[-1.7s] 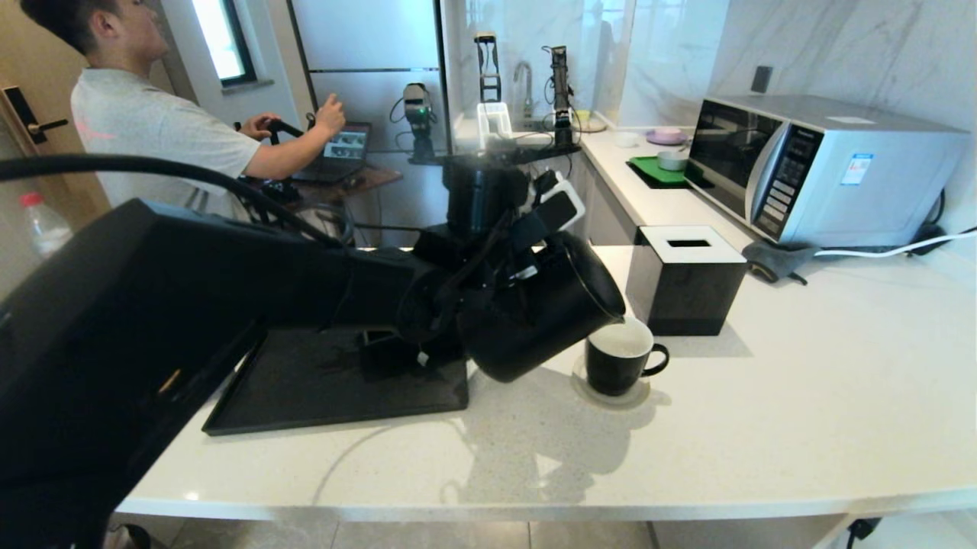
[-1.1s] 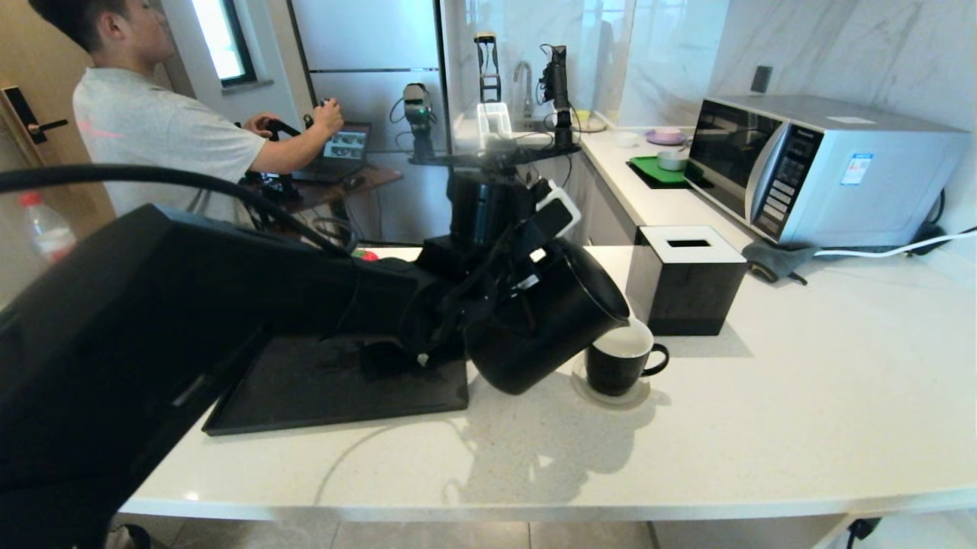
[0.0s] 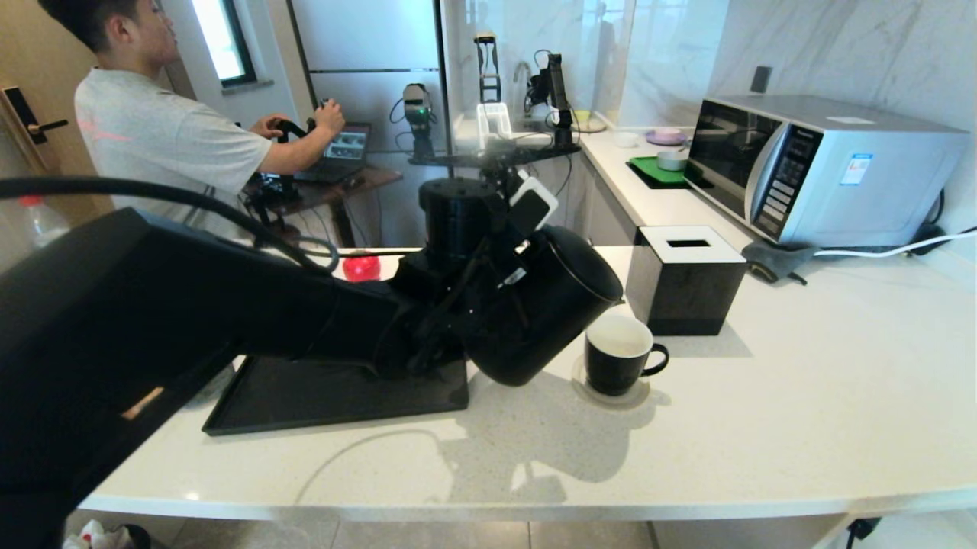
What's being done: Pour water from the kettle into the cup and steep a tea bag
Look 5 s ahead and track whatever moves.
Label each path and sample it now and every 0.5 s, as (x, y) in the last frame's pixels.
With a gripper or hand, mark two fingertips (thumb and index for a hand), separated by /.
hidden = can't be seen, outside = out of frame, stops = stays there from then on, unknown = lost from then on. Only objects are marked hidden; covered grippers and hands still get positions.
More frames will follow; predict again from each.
black electric kettle: (537, 303) (524, 305) (484, 299) (404, 280) (301, 276) (223, 294) (200, 330) (198, 334) (234, 316) (254, 313) (271, 315)
hand on the left: (270, 127)/(284, 119) (275, 128)/(289, 120) (277, 128)/(291, 120) (276, 127)/(289, 119) (276, 127)/(289, 119) (279, 128)/(292, 120) (283, 129)/(297, 122) (284, 130)/(298, 122) (276, 128)/(289, 121) (249, 131)/(261, 123) (226, 139)/(237, 131)
hand on the right: (325, 108)/(337, 102) (327, 108)/(339, 102) (329, 109)/(341, 102) (331, 109)/(343, 103) (339, 111)/(352, 105) (347, 111)/(360, 107) (350, 110)/(363, 106) (350, 110)/(363, 105) (341, 112)/(355, 108) (313, 108)/(326, 104) (283, 114)/(295, 109)
robot's left gripper: (488, 216)/(501, 227) (468, 220)/(483, 229) (417, 226)/(435, 233) (328, 204)/(350, 210) (174, 212)/(203, 214) (76, 253)/(109, 251) (56, 313)/(87, 306) (62, 326)/(91, 318) (115, 302)/(139, 296) (147, 302)/(169, 297) (178, 305)/(197, 300)

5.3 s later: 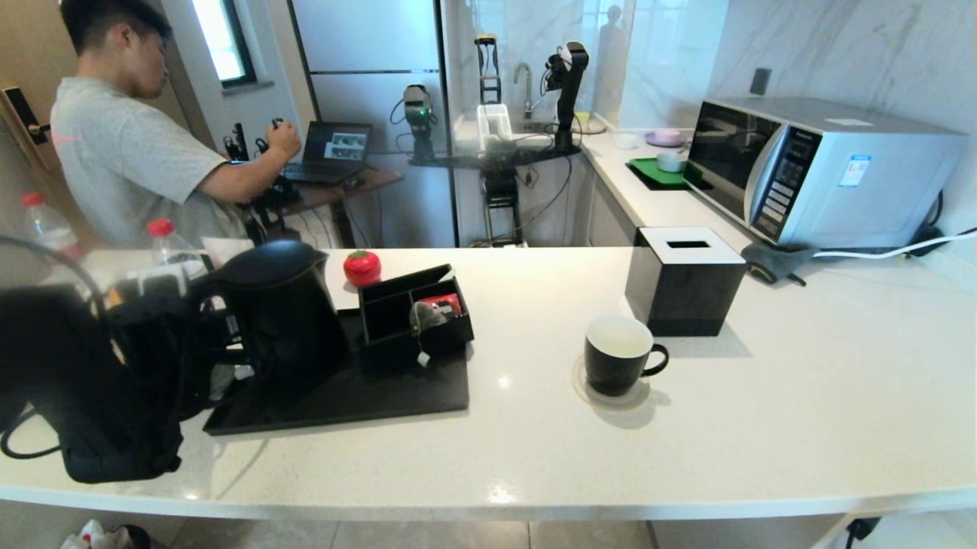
red-capped water bottle: (52, 232) (52, 232) (52, 232) (52, 232) (41, 235) (31, 239) (29, 239) (29, 239) (29, 239) (30, 238) (55, 229)
hand on the left: outside outside outside (221, 180)/(232, 175) (243, 155)/(258, 146) (271, 144)/(289, 136) (274, 148)/(292, 140) (274, 149)/(289, 136) (250, 144)/(264, 130) (215, 146)/(230, 136) (194, 156)/(206, 150)
hand on the right: (278, 128)/(290, 124) (279, 145)/(293, 141) (282, 150)/(295, 146) (281, 156)/(296, 154) (244, 193)/(260, 195) (233, 207)/(248, 212) (224, 211)/(240, 220) (218, 216)/(234, 225) (211, 210)/(226, 220) (130, 211)/(148, 215) (42, 215)/(63, 213)
robot's left gripper: (187, 309)/(206, 304) (194, 307)/(212, 303) (189, 312)/(222, 304) (171, 323)/(233, 308) (157, 332)/(235, 316) (149, 351)/(218, 338) (157, 375)/(160, 375) (159, 353)/(162, 353) (239, 345)/(242, 345) (346, 329)/(348, 330) (388, 292)/(390, 293)

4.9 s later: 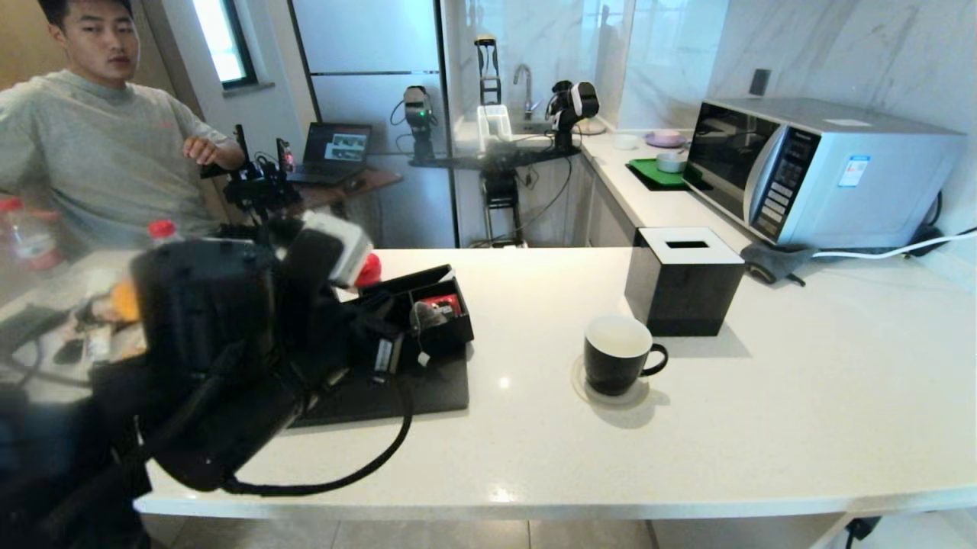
red-capped water bottle: (30, 236) (123, 209) (182, 190) (198, 187) (201, 158) (186, 105) (173, 63) (169, 50) (169, 48) (172, 52) (181, 82)
hand on the left: (198, 156)/(215, 149) (182, 157)/(182, 153) (178, 159)/(167, 154) (192, 159)/(194, 153) (206, 162)/(219, 156) (220, 166)/(235, 158) (231, 172)/(247, 165) (232, 179)/(248, 173) (230, 181)/(246, 175) (229, 181)/(246, 175) (219, 170)/(235, 164)
hand on the right: (15, 221)/(37, 218) (116, 197)/(135, 199) (179, 181)/(195, 185) (196, 179)/(212, 183) (197, 152)/(211, 151) (173, 104)/(187, 91) (156, 67)/(169, 46) (154, 58)/(164, 35) (154, 55)/(163, 33) (158, 57)/(168, 35) (169, 82)/(182, 67)
robot's left gripper: (384, 299)/(386, 299) (381, 295)/(385, 296) (375, 290)/(421, 306) (387, 291)/(444, 311) (388, 295)/(448, 314) (389, 297)/(451, 315) (385, 295)/(448, 311) (387, 298)/(450, 312) (390, 297)/(451, 310) (408, 301)/(433, 306) (419, 305)/(421, 306)

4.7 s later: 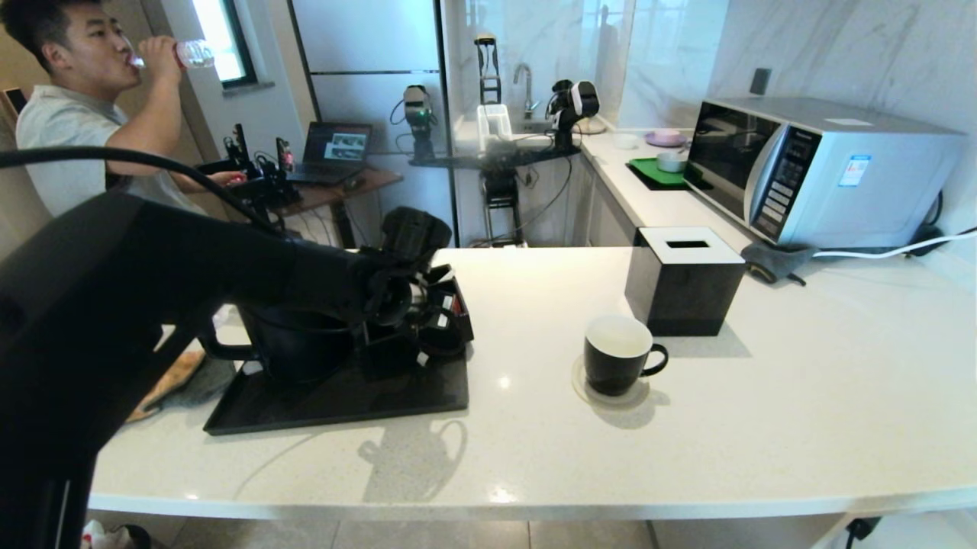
pyramid tea bag: (427, 317) (422, 307) (416, 297) hidden hidden hidden hidden hidden (482, 274) (485, 274) (492, 269)
red-capped water bottle: (174, 55) (187, 106) (200, 158) hidden hidden hidden hidden hidden hidden hidden hidden
hand on the left: (229, 181)/(246, 175) (211, 161)/(226, 154) (193, 140)/(207, 132) outside outside outside outside outside outside outside outside
hand on the right: (160, 59)/(171, 38) (177, 102)/(191, 92) (195, 145)/(211, 145) outside outside outside outside outside outside outside outside
robot's left gripper: (419, 305)/(421, 305) (418, 303)/(420, 304) (408, 285)/(410, 286) (409, 267)/(411, 267) (426, 250)/(428, 250) (453, 241)/(455, 241) (485, 243)/(487, 243) (489, 243)/(491, 244) (489, 242)/(492, 243) (490, 242)/(492, 242) (497, 236)/(499, 237)
robot's right gripper: outside outside outside outside outside outside outside outside outside outside (817, 334)/(820, 330)

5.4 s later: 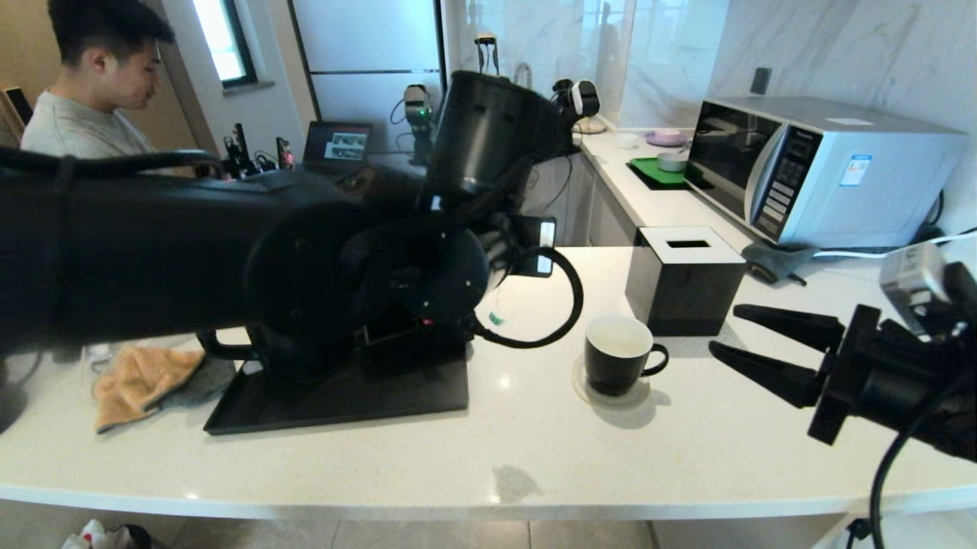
pyramid tea bag: (502, 262) hidden hidden hidden (505, 223) (499, 218) (498, 222) (504, 236) (509, 242) stops
hand on the left: outside outside outside outside outside outside outside (156, 71)/(149, 50) (162, 60)/(154, 34) (166, 56)/(160, 28) (164, 54)/(157, 26)
robot's left gripper: (505, 231)/(507, 231) (524, 220)/(526, 220) (517, 211)/(520, 211) (509, 208)/(511, 208) (502, 190)/(504, 190) (492, 190)/(495, 189) (498, 183)/(500, 183) (503, 200)/(506, 199) (510, 210)/(512, 209) stops
robot's right gripper: (708, 340)/(735, 308) (636, 323)/(674, 282) (573, 314)/(615, 273) (554, 319)/(598, 279) (536, 317)/(576, 277) (490, 313)/(531, 269) (476, 298)/(517, 258) (475, 294)/(516, 254) (476, 289)/(518, 249) (488, 277)/(512, 254) (504, 265)/(505, 264)

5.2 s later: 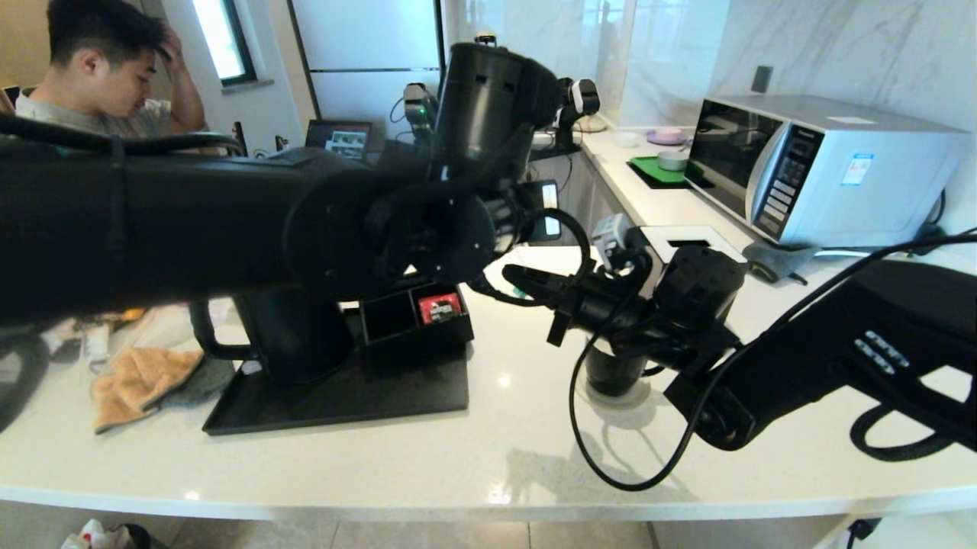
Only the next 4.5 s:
pyramid tea bag: (513, 242) (529, 279) (545, 316) (520, 344) (580, 314) (583, 320) (587, 332) (655, 296) (618, 342) (607, 343)
hand on the left: (163, 52)/(156, 24) (163, 52)/(156, 26) (163, 53)/(157, 27) (171, 57)/(164, 34) (184, 63)/(175, 42) (200, 85)/(197, 67) (219, 118)/(228, 103) (185, 93)/(186, 71) stops
robot's left gripper: (513, 207)/(515, 206) (496, 211)/(531, 206) (471, 210)/(540, 200) (449, 213)/(533, 202) (394, 231)/(489, 222) (314, 263)/(422, 256) (283, 324)/(318, 322) (228, 402)/(231, 402) (179, 487)/(181, 487) outside
robot's right gripper: (506, 264)/(507, 263) (507, 262)/(508, 261) (512, 268)/(513, 268) (534, 253)/(535, 252) (575, 216)/(576, 215) (612, 193)/(613, 192) (629, 190)/(630, 189) (641, 203)/(642, 202) stops

